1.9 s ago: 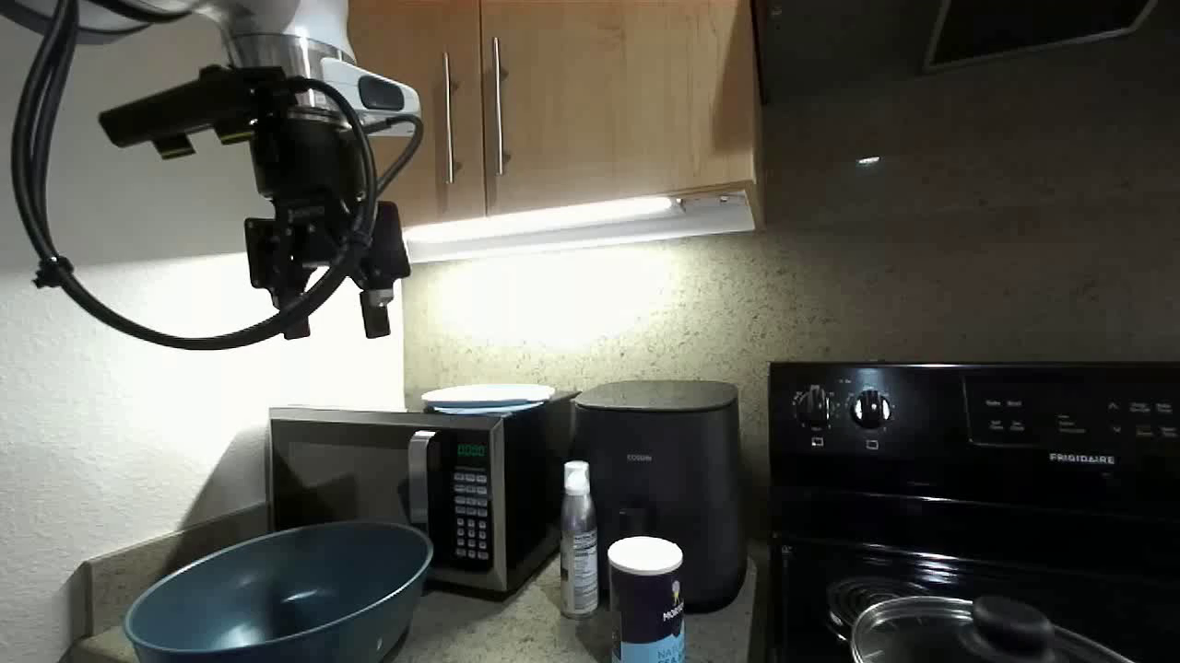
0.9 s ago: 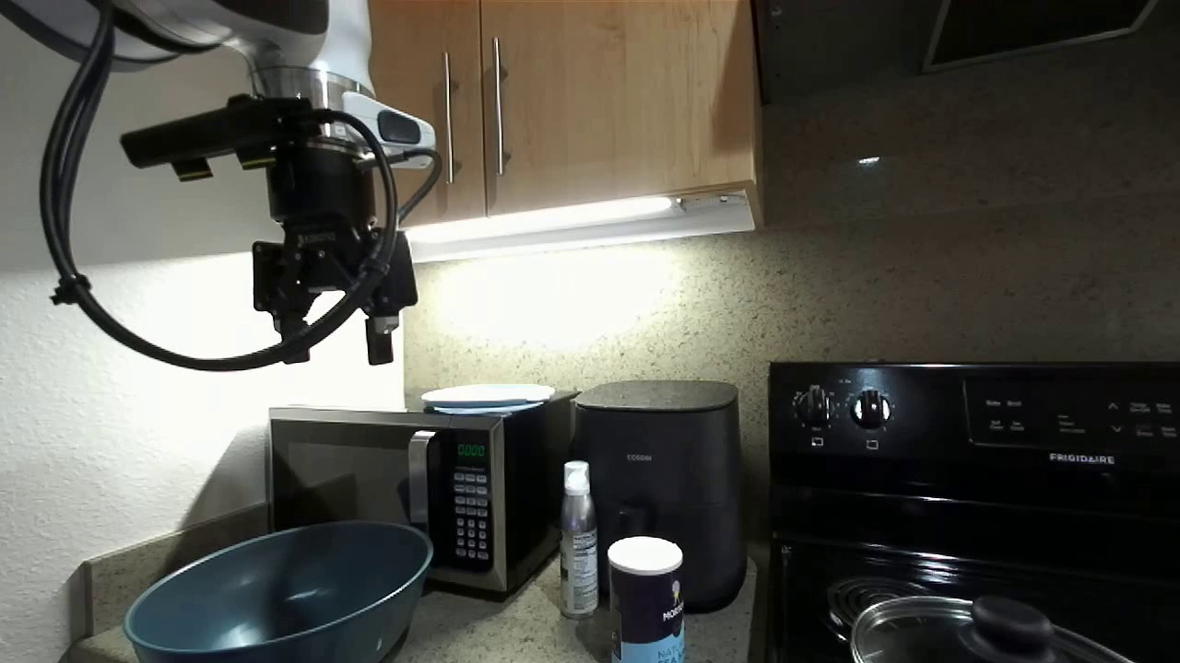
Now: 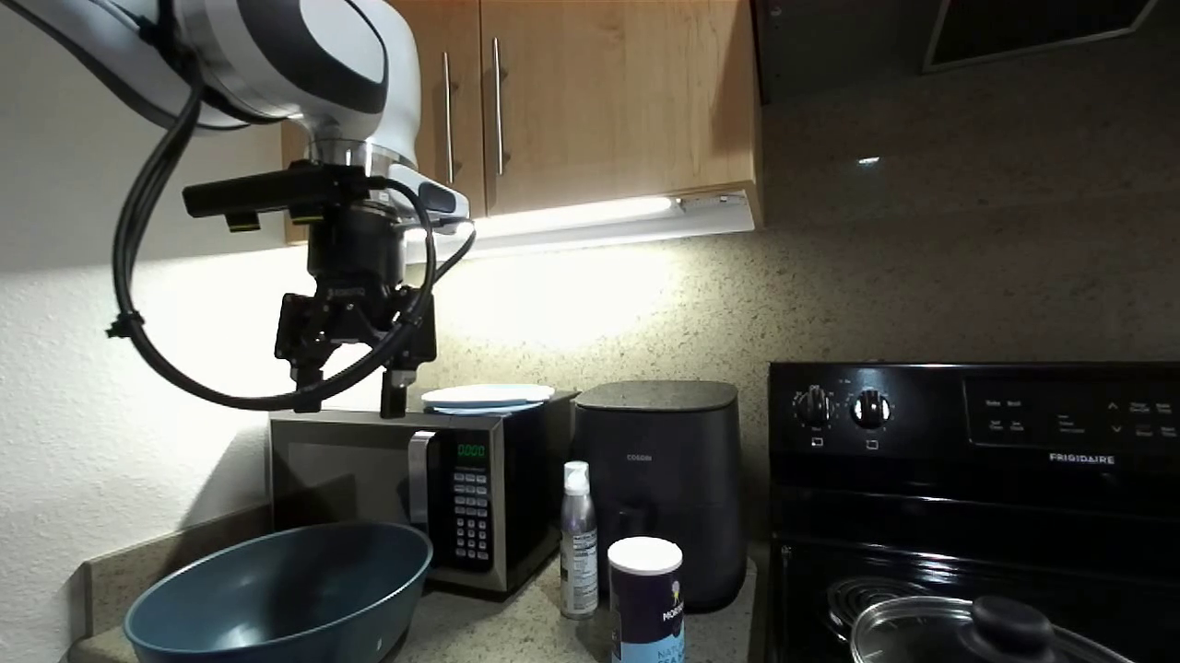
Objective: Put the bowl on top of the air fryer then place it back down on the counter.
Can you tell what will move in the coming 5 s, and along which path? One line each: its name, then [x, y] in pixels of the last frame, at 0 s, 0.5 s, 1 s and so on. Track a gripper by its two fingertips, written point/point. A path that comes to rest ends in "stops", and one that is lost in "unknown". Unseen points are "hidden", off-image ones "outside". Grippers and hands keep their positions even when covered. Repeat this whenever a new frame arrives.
gripper: [391, 417]/[314, 413] [372, 495]/[292, 490] [369, 522]/[288, 515] [400, 544]/[323, 535] [415, 594]/[341, 580] [419, 588]/[348, 575] [414, 601]/[344, 587] [416, 608]/[349, 594] [410, 621]/[366, 609] [394, 619]/[382, 615] [389, 615]/[384, 612]

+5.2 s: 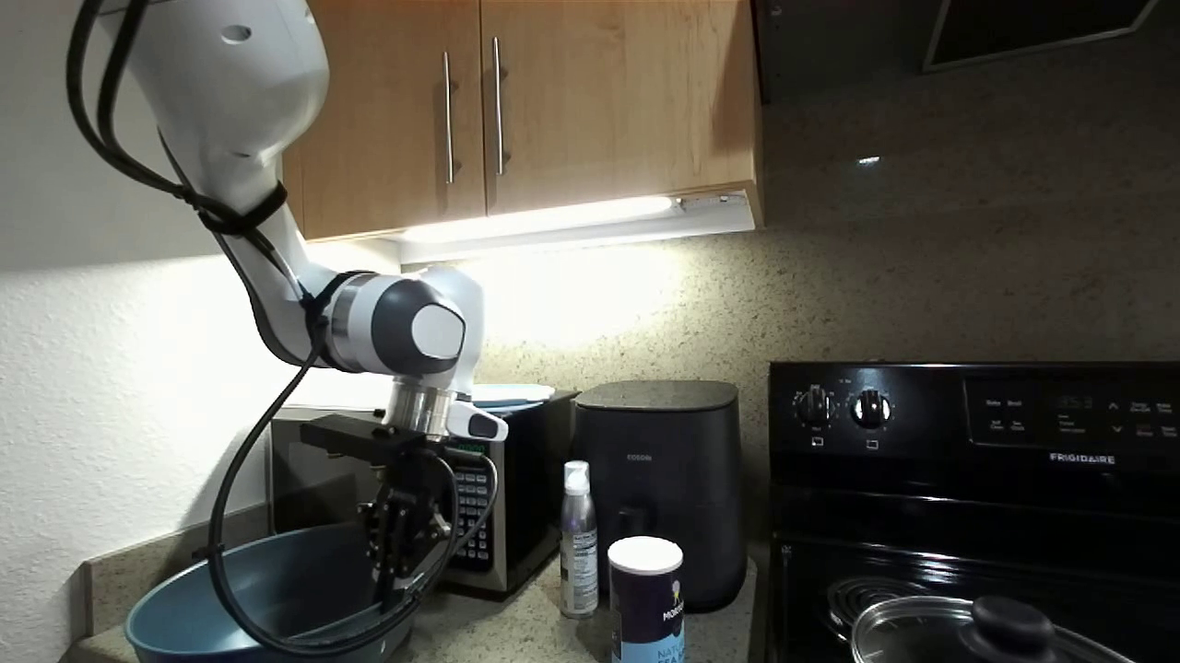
large blue bowl: [280, 604] [296, 607] [310, 610] [312, 611] [312, 611] [312, 611] [312, 611] [311, 611] [306, 609] stops
gripper: [389, 612]/[384, 610] [388, 577]/[384, 574] [385, 557]/[380, 553] [388, 562]/[374, 553] [395, 603]/[355, 578] [412, 633]/[364, 597] [416, 638]/[368, 602] [417, 645]/[370, 611] [405, 650]/[375, 628] [394, 641]/[388, 636] [396, 618]/[392, 615]

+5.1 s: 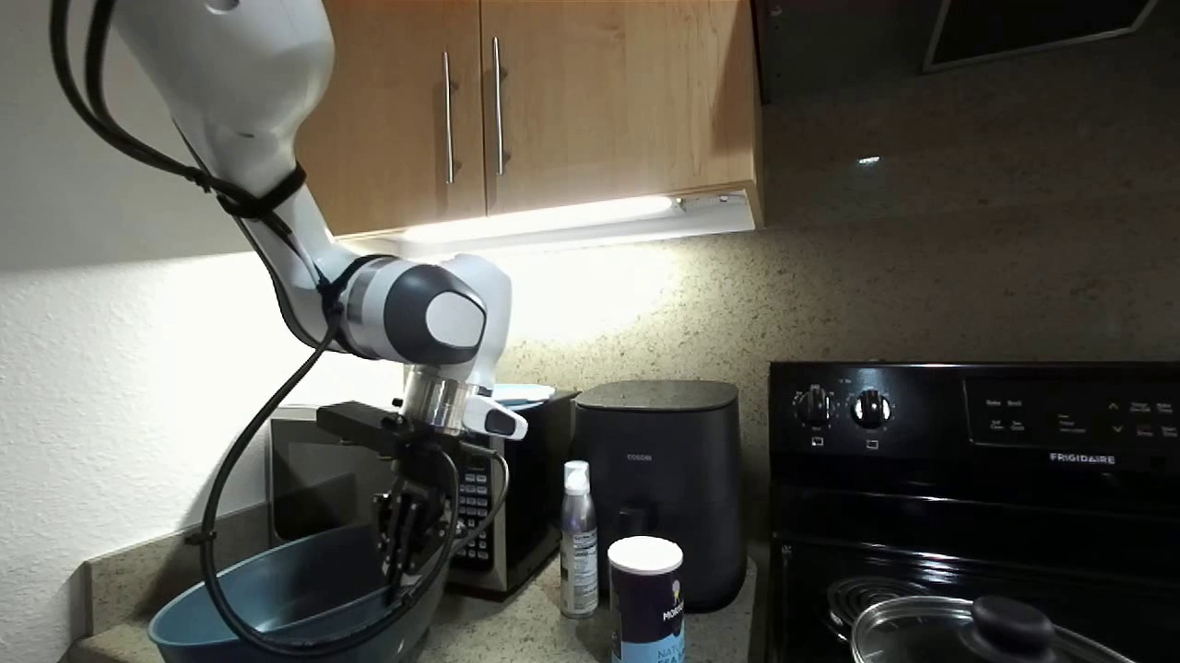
large blue bowl: [302, 606] [315, 587] [313, 573] [326, 554] [337, 538] [348, 524] [389, 463] [458, 387] [525, 378] [584, 362] [625, 333]
gripper: [396, 609]/[392, 606] [391, 557]/[386, 553] [388, 555]/[383, 552] [402, 534]/[397, 531] [413, 504]/[410, 501] [414, 500]/[411, 497] [431, 451]/[427, 448] [476, 372]/[474, 369] [497, 378]/[495, 375] [608, 375]/[607, 371] [614, 375]/[613, 371]

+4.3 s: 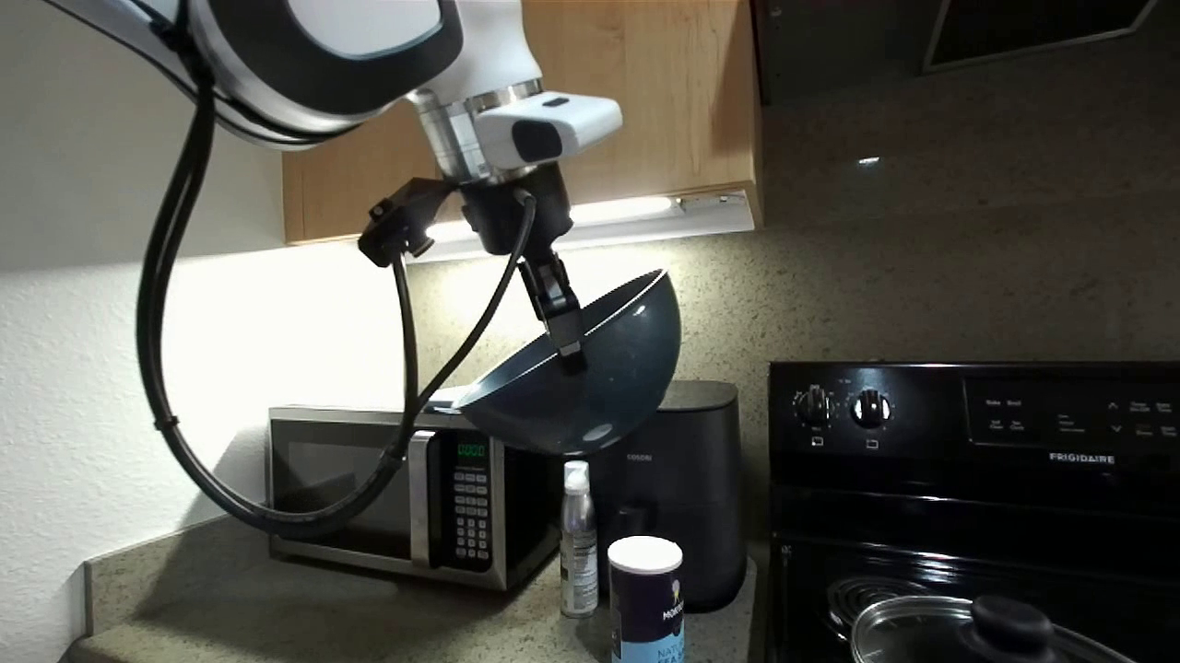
large blue bowl: [570, 372] [611, 342] [648, 317] [658, 320] [640, 320] [650, 326] [604, 349] [595, 356] [612, 352] [625, 348] [625, 349]
gripper: [578, 373]/[576, 369] [607, 388]/[606, 384] [640, 329]/[639, 325] [648, 339]/[646, 335] [642, 335]/[640, 332] [668, 338]/[665, 335] [613, 363]/[611, 360] [618, 361]/[616, 358] [628, 360]/[626, 356] [645, 356]/[643, 352] [642, 349]/[641, 346]

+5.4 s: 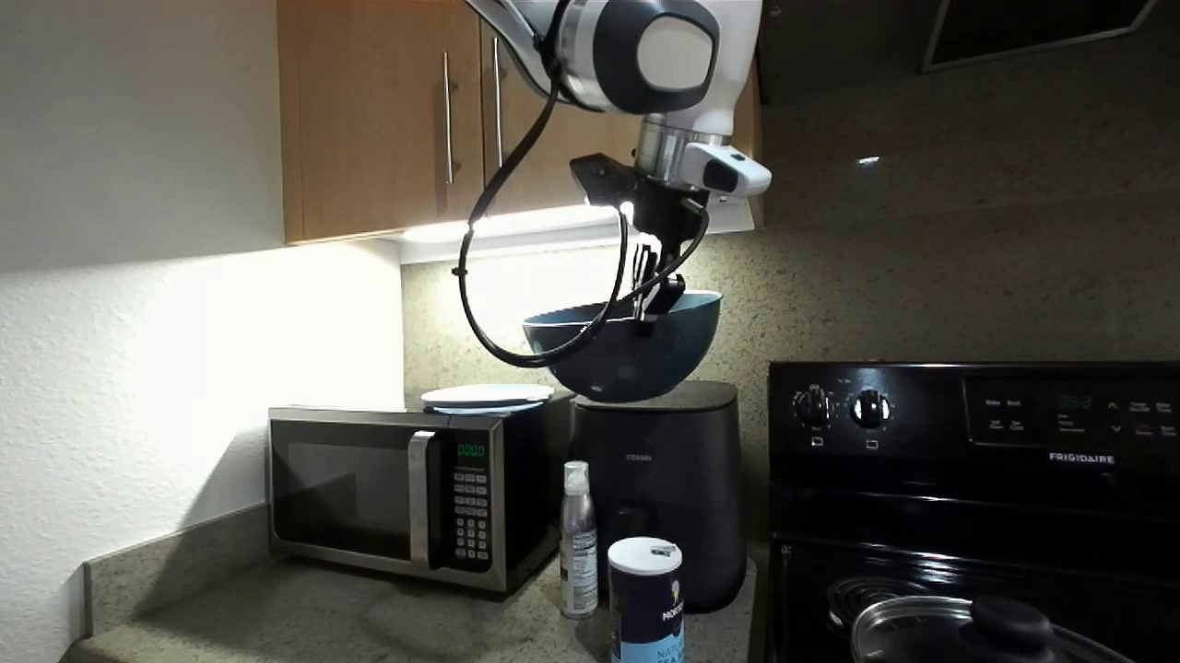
large blue bowl: [623, 346] [628, 348] [638, 349] [627, 355] [638, 353] [658, 357] [667, 359] [667, 359] [667, 359] [667, 359] [650, 358]
gripper: [642, 338]/[640, 335] [642, 336]/[641, 334] [645, 334]/[645, 331] [631, 336]/[630, 334] [631, 333]/[630, 330] [663, 328]/[663, 323] [678, 325]/[673, 307] [679, 325]/[673, 303] [679, 325]/[672, 302] [673, 347]/[665, 324] [671, 356]/[666, 342]

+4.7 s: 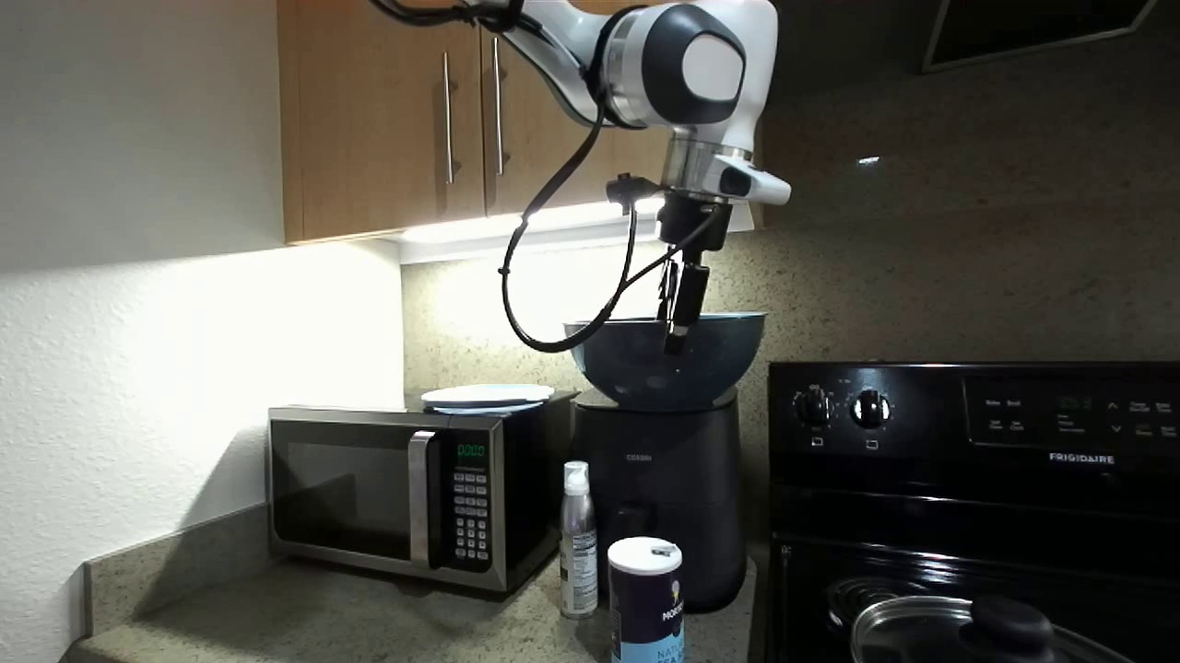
large blue bowl: [667, 359] [642, 357] [616, 355] [601, 358] [575, 360] [553, 361] [537, 362] [505, 368] [479, 382] [443, 407] [395, 444]
white and light blue plate: [489, 398] [489, 398] [489, 398] [489, 398] [489, 397] [494, 394] [501, 392] hidden hidden [525, 394] [525, 394]
gripper: [672, 354]/[664, 332] [669, 353]/[664, 343] [638, 349]/[637, 348] [622, 348]/[620, 347] [611, 347]/[609, 346] [592, 347]/[590, 346] [592, 345]/[589, 344] [580, 340]/[576, 340] [544, 357]/[540, 356] [541, 367]/[537, 366] [498, 404]/[494, 404]

